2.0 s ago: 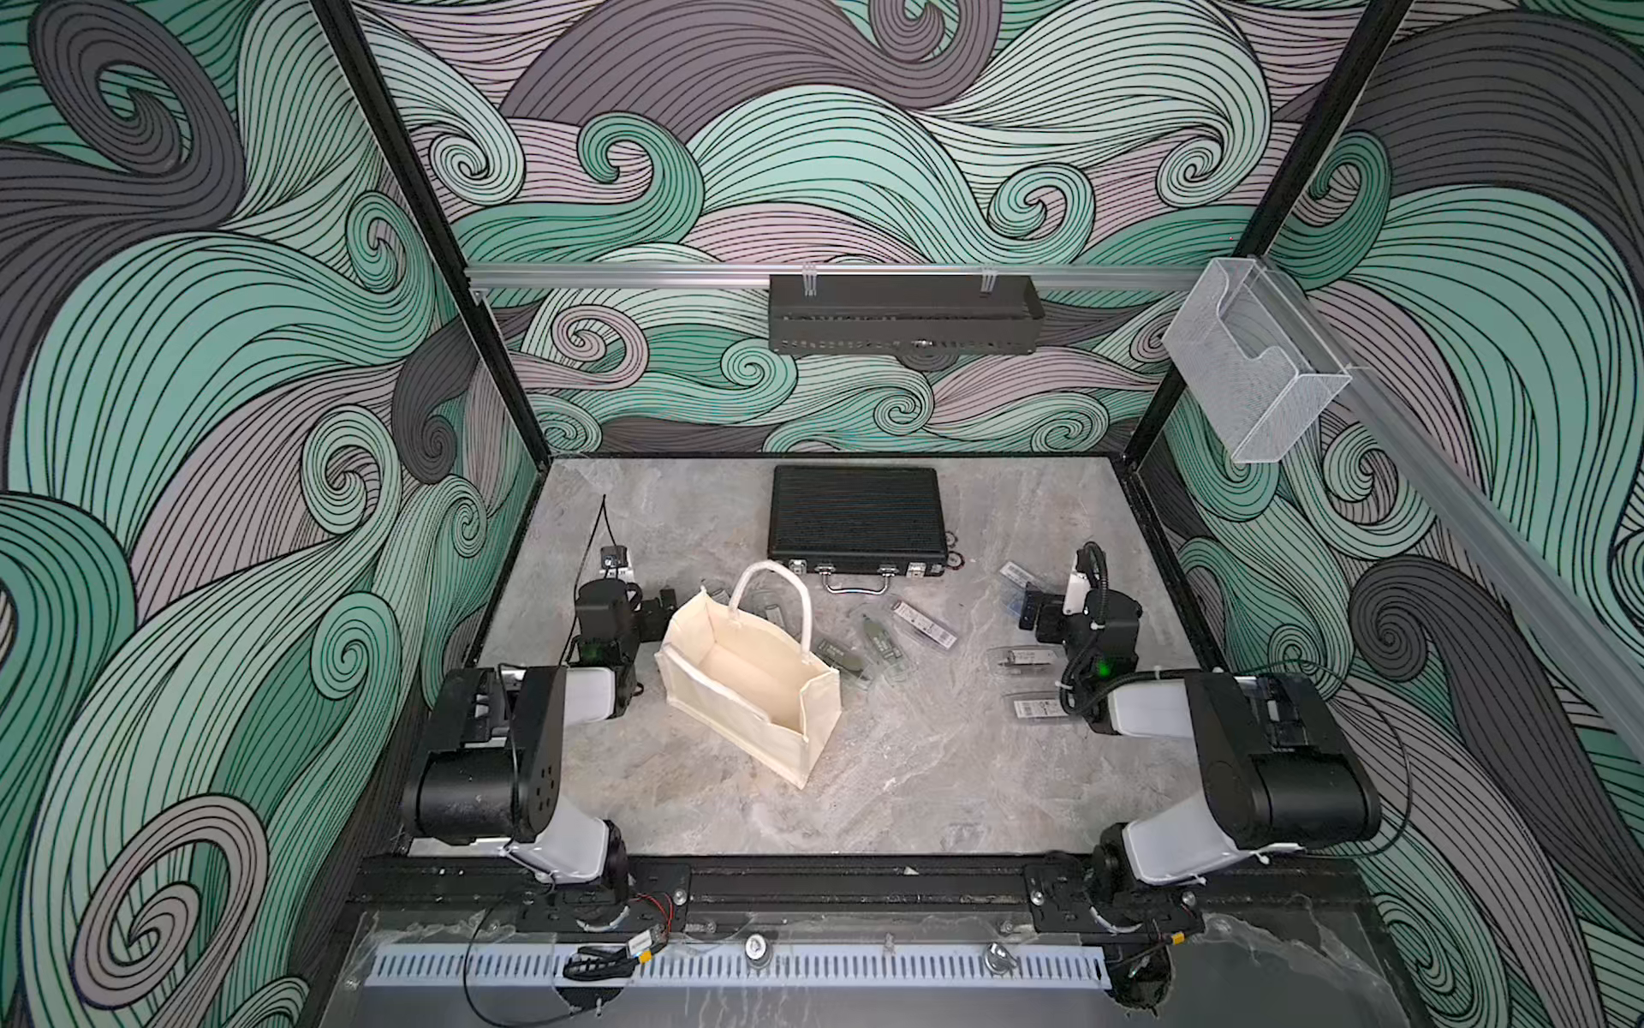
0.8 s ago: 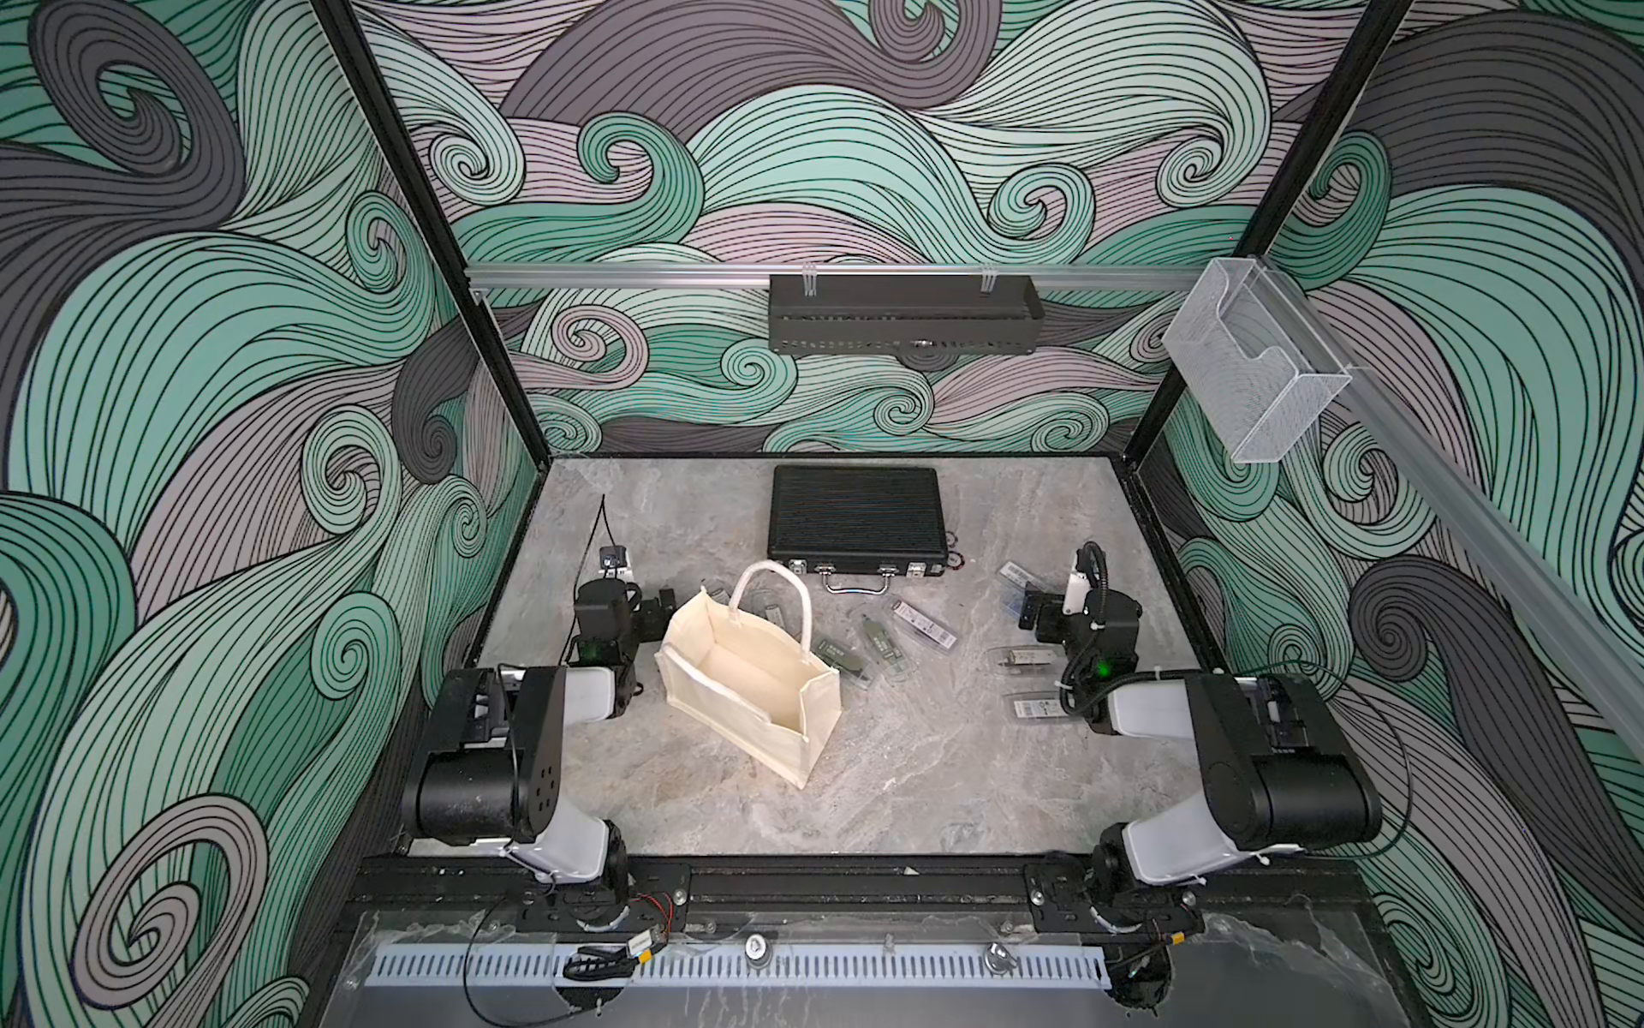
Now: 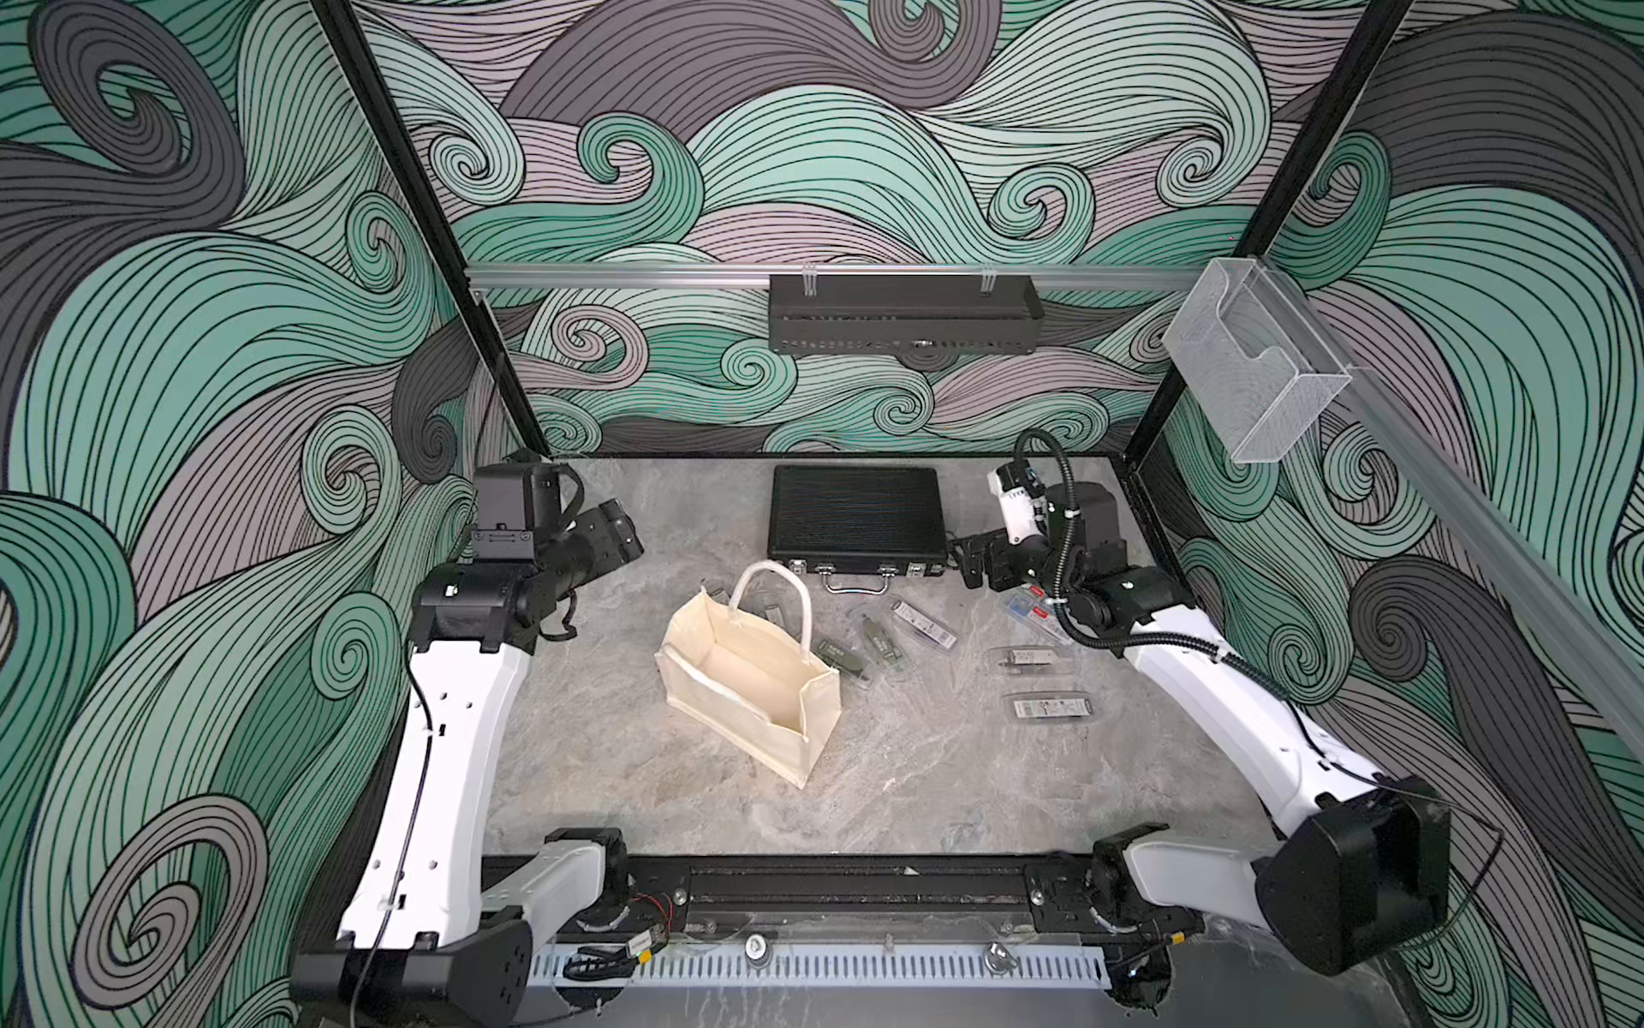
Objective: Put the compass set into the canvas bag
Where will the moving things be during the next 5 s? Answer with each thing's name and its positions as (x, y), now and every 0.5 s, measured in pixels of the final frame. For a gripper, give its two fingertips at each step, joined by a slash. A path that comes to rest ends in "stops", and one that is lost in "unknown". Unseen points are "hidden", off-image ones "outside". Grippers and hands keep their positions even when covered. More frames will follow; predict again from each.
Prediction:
cream canvas bag: (748, 678) (748, 678) (743, 677) (711, 671) stops
clear compass case with white label: (925, 625) (925, 625) (925, 625) (925, 625) (925, 625) (925, 625) (925, 625) (925, 625) (925, 626) (921, 601) (841, 555)
robot's left gripper: (572, 555)/(632, 525) (633, 663)/(689, 616) (682, 646)/(696, 633) (646, 607)/(656, 600) (614, 588)/(658, 567) (555, 591)/(611, 560) (563, 599)/(616, 567) (566, 604)/(619, 573) (575, 607)/(627, 577) (587, 608)/(636, 577) (586, 600)/(635, 569)
robot's right gripper: (949, 546)/(1005, 529) (901, 582)/(950, 560) (903, 592)/(952, 571) (913, 609)/(960, 599) (897, 625)/(937, 610) (914, 627)/(947, 608) (906, 634)/(938, 615) (906, 641)/(936, 623) (907, 637)/(928, 625) (914, 619)/(938, 608) (845, 556)/(871, 542)

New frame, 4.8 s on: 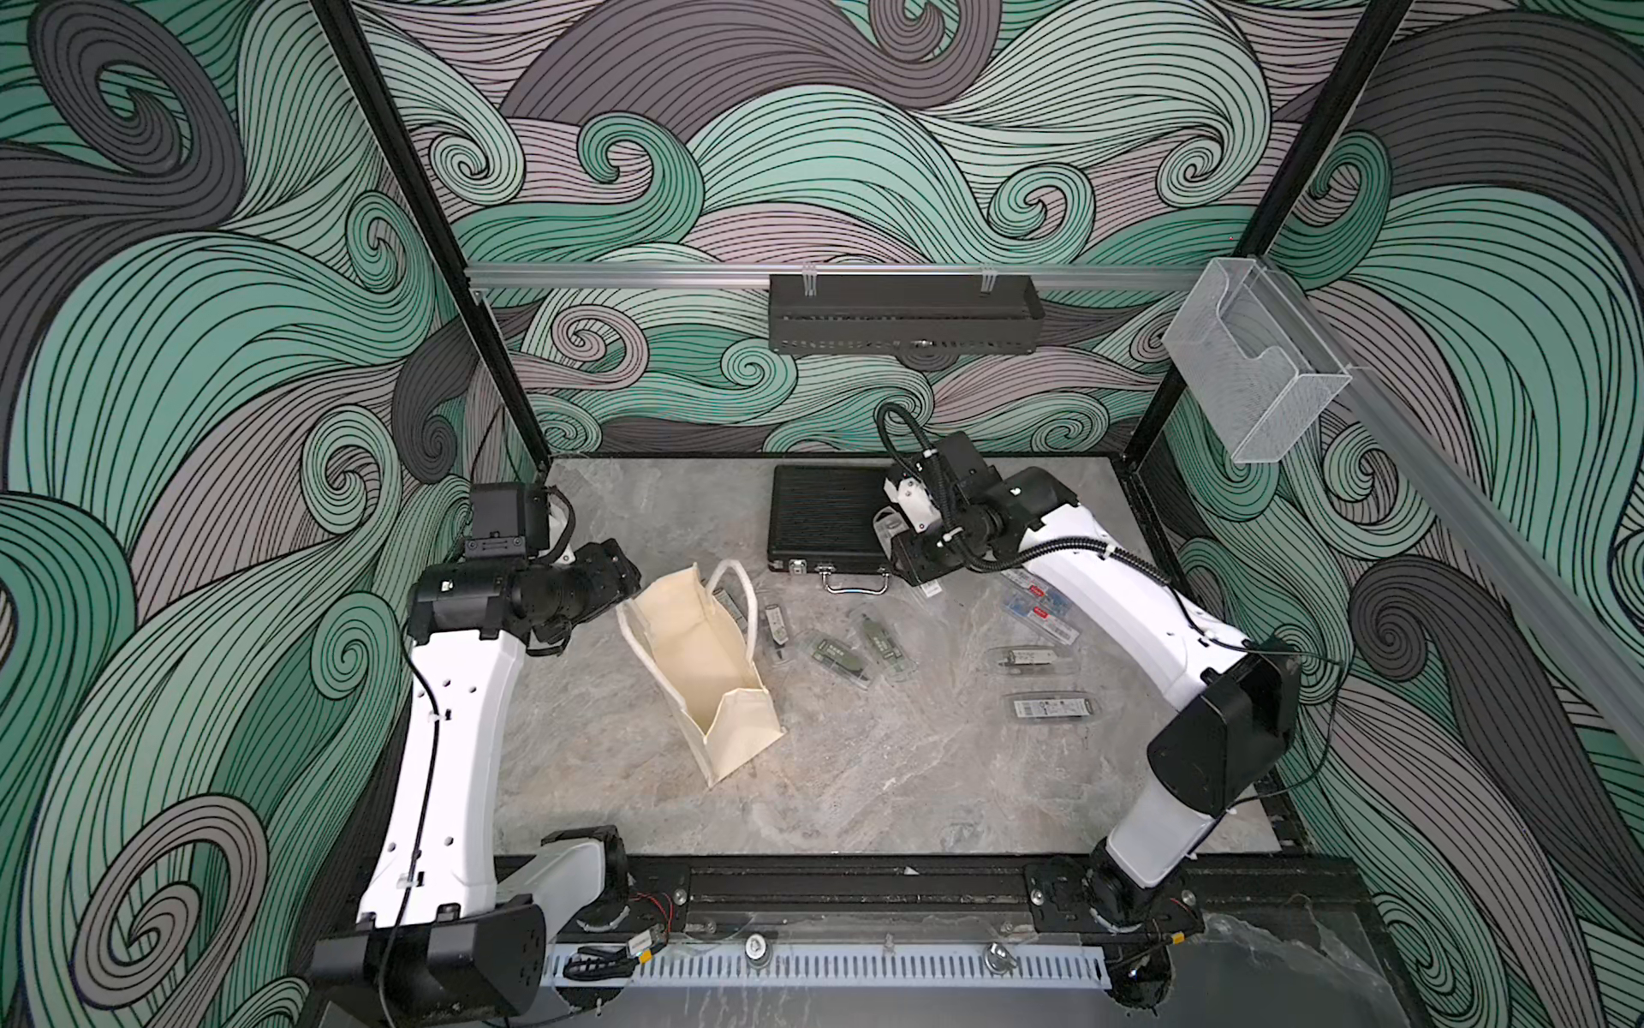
clear compass case with white label: (907, 553) (765, 557) (717, 604) (712, 636) (720, 651) (723, 667) stops
robot's left gripper: (587, 605)/(637, 574) (584, 604)/(633, 571) (551, 609)/(604, 575) (561, 627)/(613, 594) (562, 629)/(615, 598) (570, 627)/(622, 596) (584, 624)/(633, 593) (584, 624)/(634, 593) (583, 631)/(633, 599) stops
robot's right gripper: (893, 569)/(918, 559) (761, 566)/(789, 547) (693, 640)/(719, 619) (693, 651)/(720, 635) (698, 641)/(736, 622) (684, 603)/(725, 575) (902, 550)/(951, 534) (976, 651)/(1022, 648) (869, 637)/(907, 625) (861, 652)/(897, 638) (868, 659)/(899, 645)

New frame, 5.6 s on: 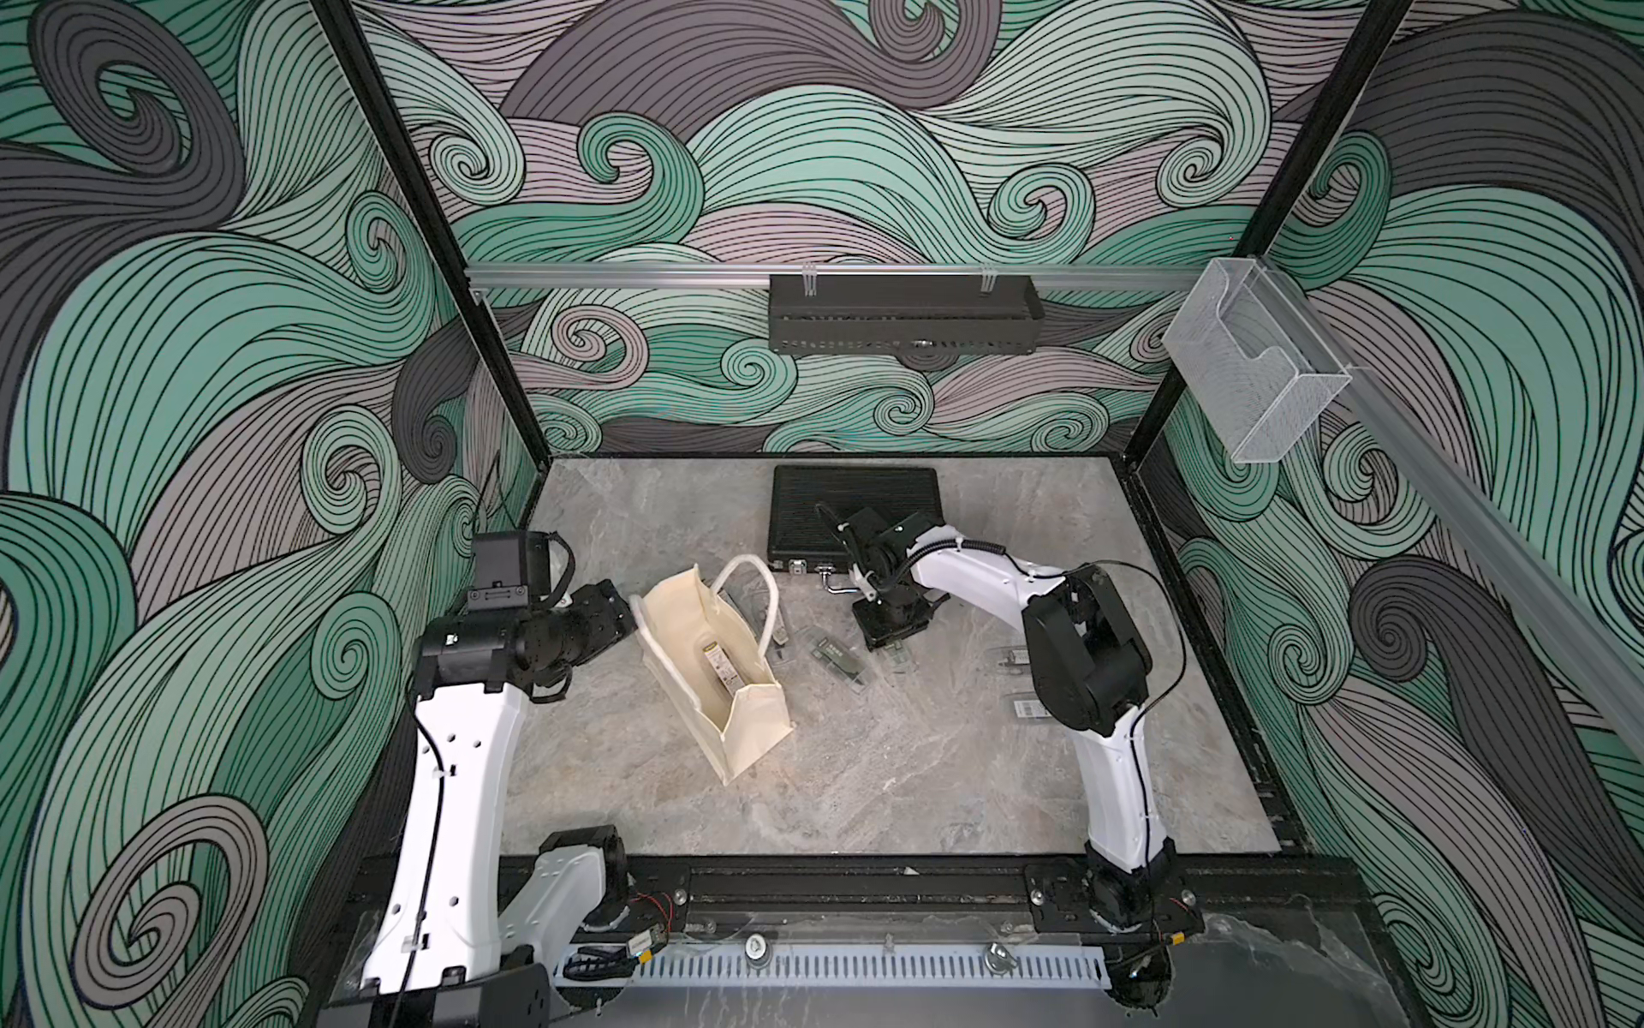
clear compass case with green insert: (884, 640) (879, 589) (771, 547) (704, 622) (710, 647) (719, 689) stops
robot's right gripper: (872, 648)/(896, 637) (877, 613)/(902, 603) (769, 578)/(797, 557) (702, 639)/(729, 617) (710, 665)/(737, 645) (699, 665)/(737, 636) (717, 609)/(758, 573) (834, 578)/(872, 546) (878, 627)/(913, 601) (845, 664)/(874, 640) (835, 679)/(866, 656)

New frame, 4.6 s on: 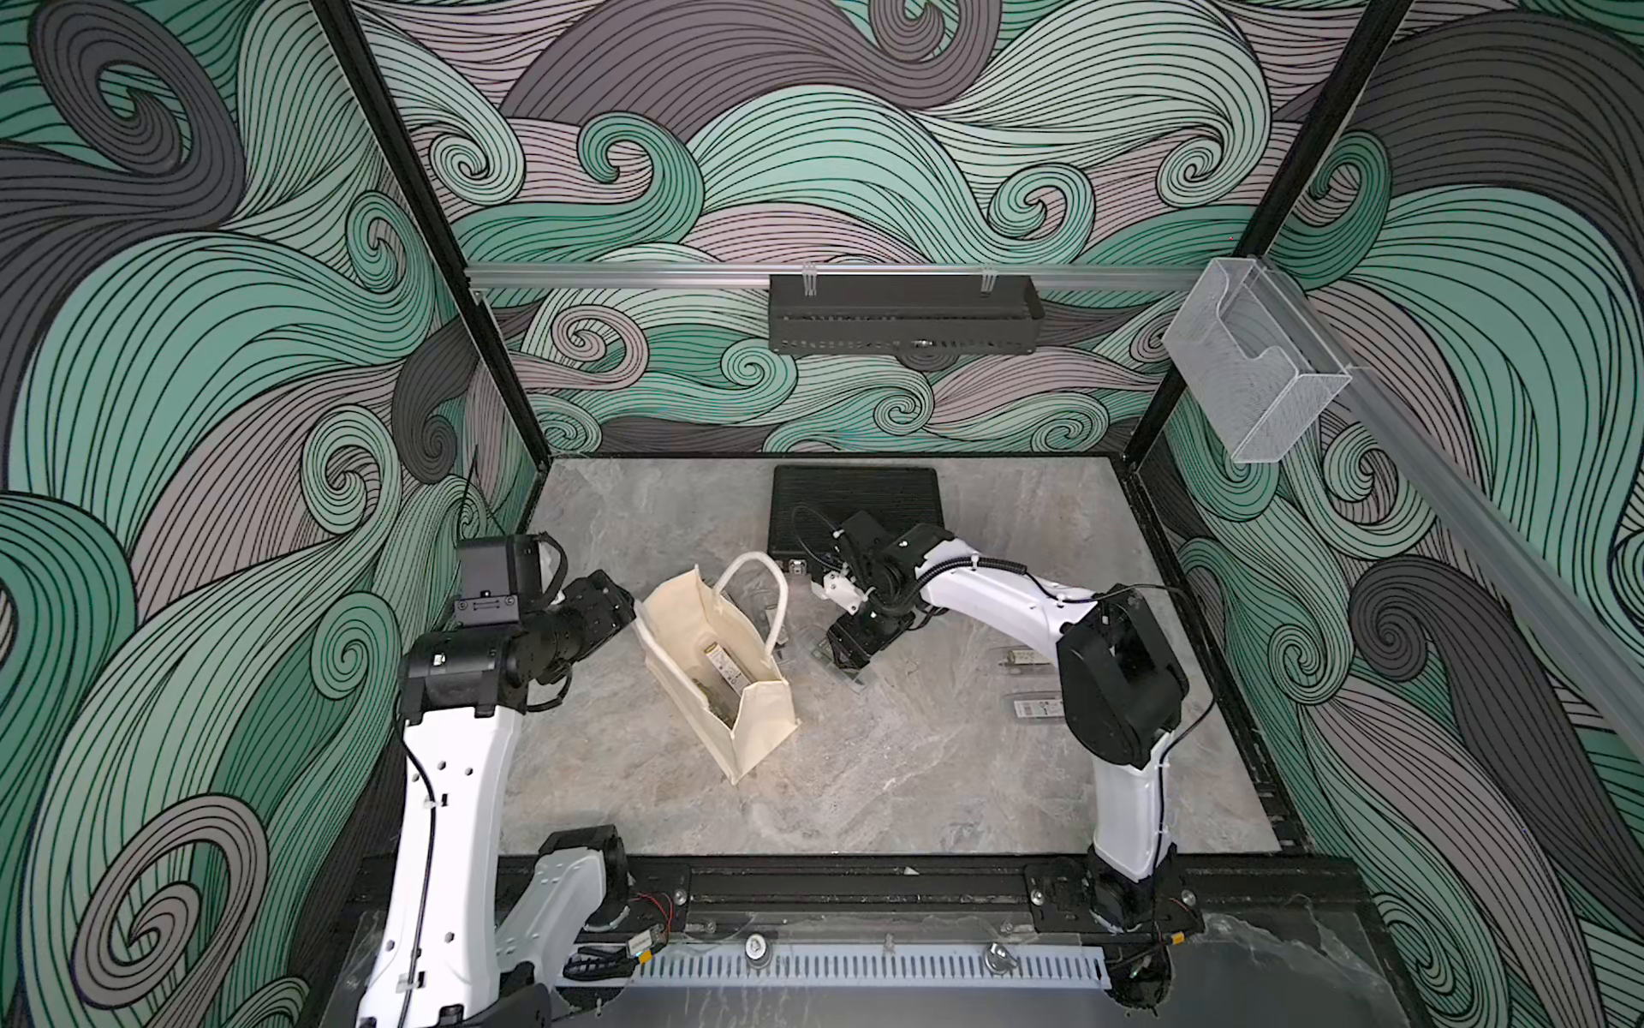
clear compass case with green insert: (840, 658) (840, 658) (840, 658) (841, 657) (845, 653) (860, 619) (876, 585) (850, 542) (753, 576) (719, 604) (728, 561)
robot's right gripper: (839, 665)/(868, 640) (832, 684)/(864, 659) (833, 682)/(863, 657) (839, 679)/(865, 657) (843, 676)/(863, 659) (851, 676)/(871, 661) (881, 626)/(904, 613) (857, 578)/(882, 563) (769, 611)/(792, 589) (735, 634)/(757, 611) (749, 589)/(773, 566)

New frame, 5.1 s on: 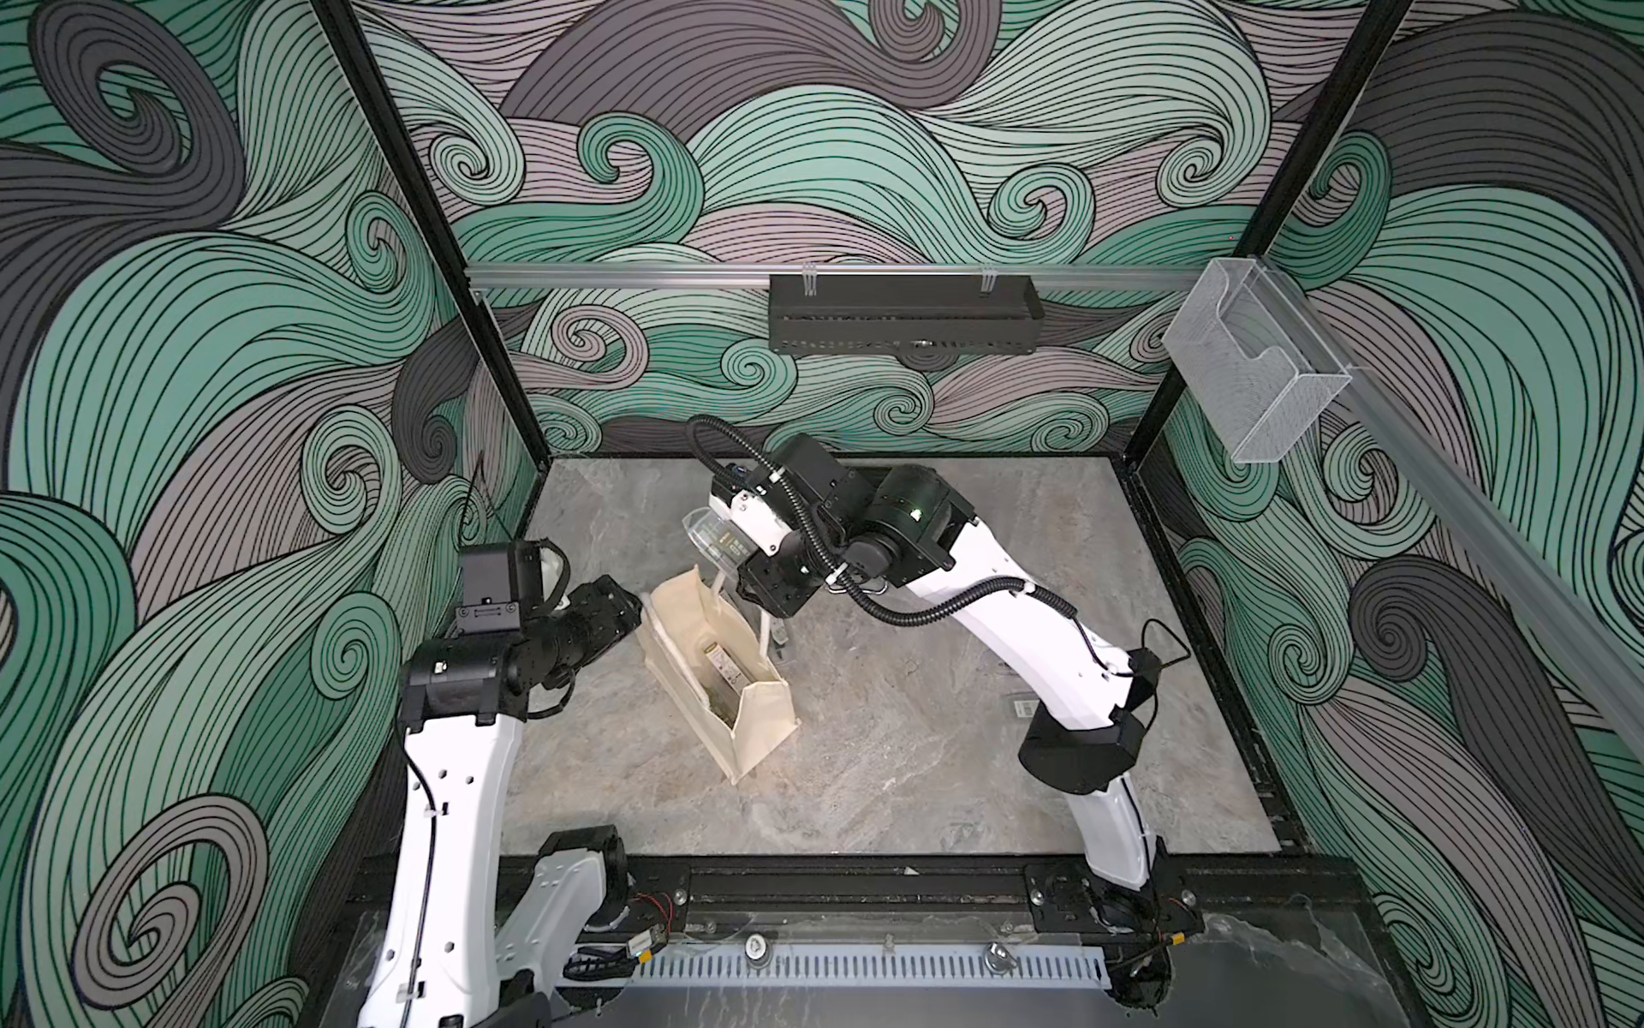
cream canvas bag: (717, 673) (717, 673) (717, 673) (717, 673) (718, 673) (718, 673) (717, 673) (688, 668) (676, 660) stops
clear compass case with white label: (727, 668) (727, 668) (727, 668) (727, 668) (727, 668) (727, 668) (725, 668) (700, 665) (686, 660) stops
clear compass case with green insert: (717, 689) (717, 689) (717, 689) (717, 689) (717, 689) (717, 689) (714, 688) (677, 683) (663, 676) stops
clear compass case with green insert: (729, 553) (704, 617) (717, 637) (724, 678) (724, 678) (724, 678) (722, 678) (693, 673) (678, 668) stops
robot's left gripper: (594, 639)/(639, 603) (576, 638)/(623, 601) (587, 642)/(632, 607) (595, 638)/(639, 604) (617, 649)/(663, 617) (601, 637)/(642, 610) (644, 625)/(667, 612) (631, 588)/(633, 587) (625, 590)/(651, 578) (581, 593)/(627, 571) (577, 606)/(624, 583)
robot's right gripper: (743, 592)/(767, 568) (713, 645)/(737, 625) (719, 660)/(744, 643) (706, 656)/(748, 627) (730, 601)/(777, 567) (779, 583)/(827, 555) (813, 571)/(861, 554) (787, 599)/(831, 587) (769, 617)/(811, 605) (758, 632)/(799, 618) (764, 635)/(802, 620)

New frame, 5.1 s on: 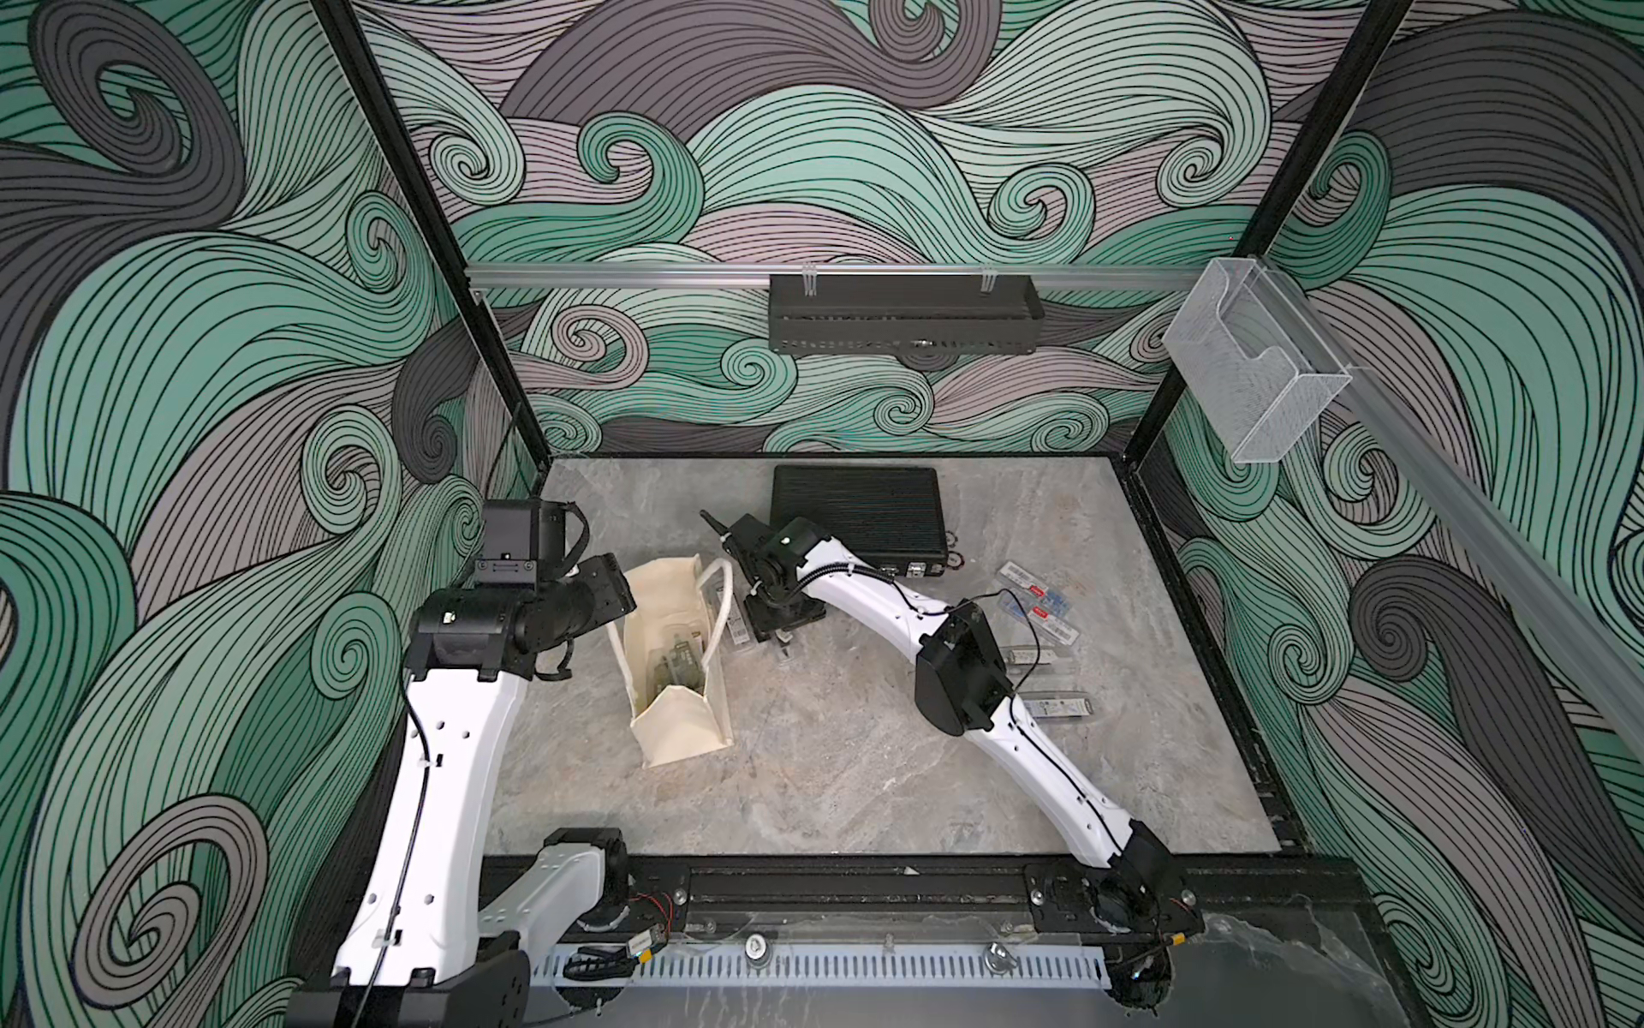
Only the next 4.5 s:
clear compass case with white label: (776, 627) (784, 614) (800, 586) (808, 533) (775, 509) (745, 511) (680, 566) (671, 611) (680, 634) (686, 651)
robot's left gripper: (576, 607)/(624, 584) (571, 613)/(620, 590) (559, 624)/(608, 597) (544, 655)/(587, 620) (586, 673)/(622, 639) (599, 676)/(633, 641) (574, 674)/(611, 638) (537, 671)/(582, 634) stops
robot's right gripper: (766, 633)/(802, 619) (777, 632)/(803, 622) (793, 584)/(821, 575) (801, 542)/(832, 534) (764, 512)/(797, 503) (731, 524)/(763, 513) (659, 577)/(688, 563) (658, 619)/(687, 607) (666, 636)/(695, 627) (670, 635)/(701, 628)

